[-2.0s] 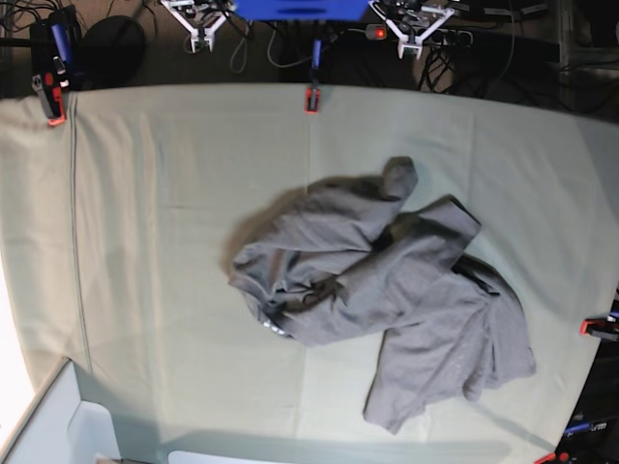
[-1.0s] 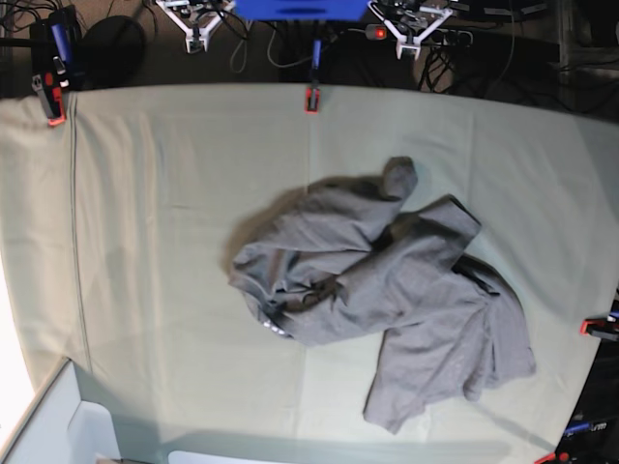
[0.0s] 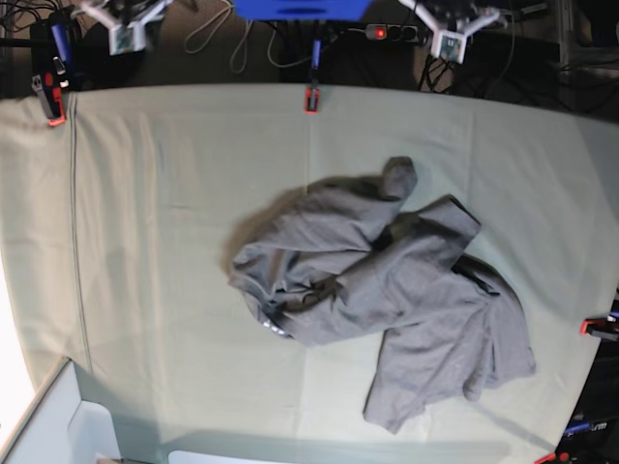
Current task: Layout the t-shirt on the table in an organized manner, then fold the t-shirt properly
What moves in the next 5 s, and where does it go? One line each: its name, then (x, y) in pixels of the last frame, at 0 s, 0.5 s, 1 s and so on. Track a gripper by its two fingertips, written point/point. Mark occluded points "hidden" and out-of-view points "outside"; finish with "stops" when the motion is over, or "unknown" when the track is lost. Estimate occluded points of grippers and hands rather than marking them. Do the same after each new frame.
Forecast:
grey t-shirt: (393, 287) (393, 287) (393, 287) (392, 288) (391, 295) (391, 304) (378, 317) (372, 326) (385, 324) (379, 324) (370, 327)
robot's left gripper: (426, 44)/(425, 44) (445, 119)/(406, 112) (506, 193)/(471, 205) (483, 213)/(455, 227) (488, 263)/(487, 263) (459, 437)/(458, 438) outside outside outside outside outside
robot's right gripper: (151, 47)/(149, 47) (142, 117)/(140, 117) (175, 116)/(146, 120) (176, 107)/(147, 111) (176, 109)/(147, 113) (176, 114)/(147, 117) (184, 113)/(155, 114) (185, 112)/(157, 113) (190, 122)/(161, 124) (190, 122)/(161, 123) (197, 113)/(168, 114)

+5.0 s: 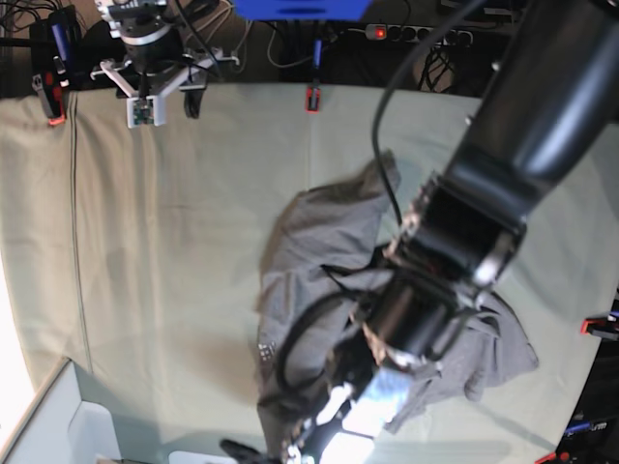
grey t-shirt: (370, 327) (366, 323) (364, 321) (364, 321) (365, 319) (342, 294) (327, 285) (325, 284) (325, 284) (344, 281) (389, 265)
robot's left gripper: outside (464, 437)/(405, 443) (584, 269)/(540, 288) (601, 230)/(559, 252) (601, 225)/(560, 247) (602, 239)/(561, 262) (543, 258)/(505, 283) (496, 286)/(457, 311) (479, 291)/(477, 292) (537, 290)/(537, 291) outside
robot's right gripper: (197, 113)/(168, 114) (283, 156)/(253, 162) (367, 184)/(330, 197) (371, 188)/(338, 200) (319, 193)/(316, 194) (237, 145)/(234, 146) (184, 141)/(181, 142) (185, 135)/(183, 135) (185, 138)/(182, 138) (185, 151)/(182, 151) (178, 175)/(176, 175)

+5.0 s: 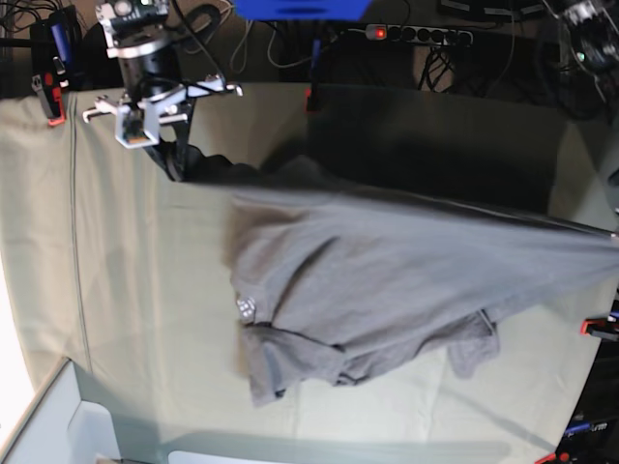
grey t-shirt: (389, 265) (408, 247) (453, 219) (447, 220) (443, 220) (445, 219) (446, 220) (447, 222) (450, 227) stops
robot's right gripper: (178, 175)/(176, 175) (134, 213)/(131, 213) (143, 255)/(141, 255) (344, 146)/(319, 161) (386, 96)/(362, 122) (405, 108)/(382, 132) (418, 122)/(399, 142) (394, 175)/(393, 176) (328, 196)/(327, 196) (397, 186)/(364, 209) (404, 170)/(377, 196)

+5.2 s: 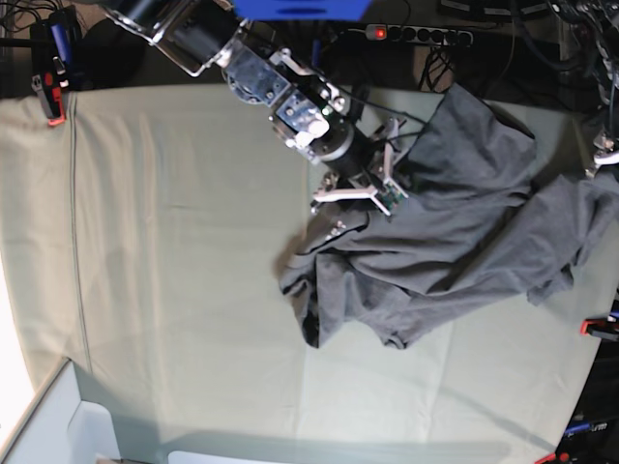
grey t-shirt: (451, 228) (457, 243) (458, 269) (422, 370) (392, 397) (359, 375) (337, 357) (325, 346) (315, 340) (311, 333) (311, 333)
robot's left gripper: outside outside outside outside outside outside (606, 451)/(605, 452) outside outside (517, 396)/(486, 416) (553, 256)/(527, 278)
robot's right gripper: (404, 182)/(382, 203) (385, 194)/(383, 196) (308, 300)/(305, 302) (208, 452)/(203, 452) outside outside outside outside outside (134, 408)/(97, 401) (148, 297)/(109, 295)

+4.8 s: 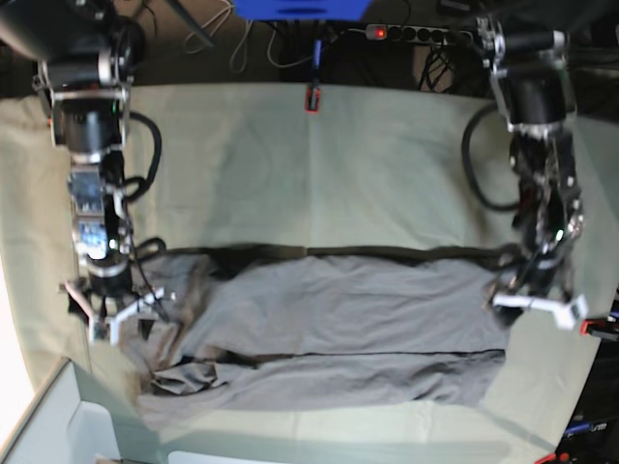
grey t-shirt: (311, 333) (311, 333) (311, 333) (311, 333) (311, 333) (311, 333) (311, 333) (313, 324) (315, 314) (322, 283) (323, 278)
robot's left gripper: (534, 303)/(505, 324) (534, 241)/(510, 263) (521, 261)/(498, 284) (517, 269)/(498, 288) (512, 298)/(511, 299) (521, 302)/(520, 303) (521, 301)/(520, 302) (520, 300)/(519, 301) (554, 276)/(553, 277) (584, 235)/(583, 236) (570, 252)/(569, 253)
robot's right gripper: (144, 341)/(106, 337) (157, 244)/(117, 243) (148, 213)/(109, 212) (148, 225)/(109, 224) (148, 226)/(109, 224) (156, 255)/(119, 255) (167, 273)/(132, 271) (157, 257)/(155, 257) (129, 251)/(127, 251) (117, 208)/(114, 209) (149, 252)/(146, 253)

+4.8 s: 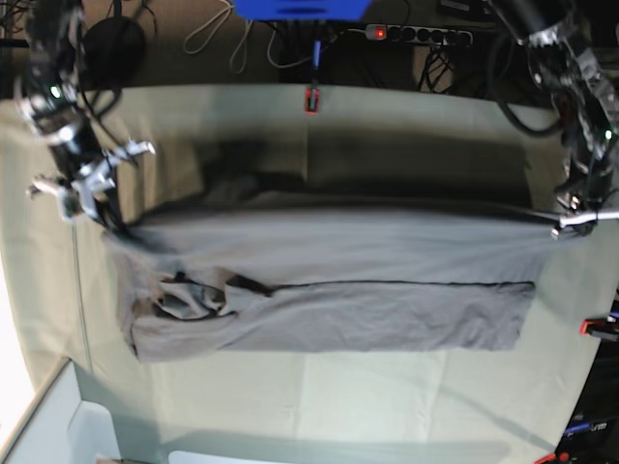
grey t-shirt: (325, 275) (319, 284) (318, 283) (317, 282) (317, 282) (316, 276) (305, 262) (300, 255) stops
robot's left gripper: (583, 229)/(582, 230) (563, 271)/(563, 272) (568, 253)/(558, 269) (577, 231)/(566, 253) (582, 222)/(567, 252) (582, 222)/(567, 252) (578, 218)/(563, 247) (550, 225)/(534, 254) (533, 246)/(514, 273) (518, 230)/(500, 257) (531, 225)/(516, 253)
robot's right gripper: (121, 227)/(119, 228) (159, 284)/(154, 285) (144, 266)/(112, 273) (175, 235)/(143, 242) (182, 226)/(165, 230) (167, 222)/(166, 222) (140, 148)/(138, 149) (144, 134)/(142, 134) (147, 136)/(145, 137) (147, 146)/(146, 146) (148, 145)/(146, 145)

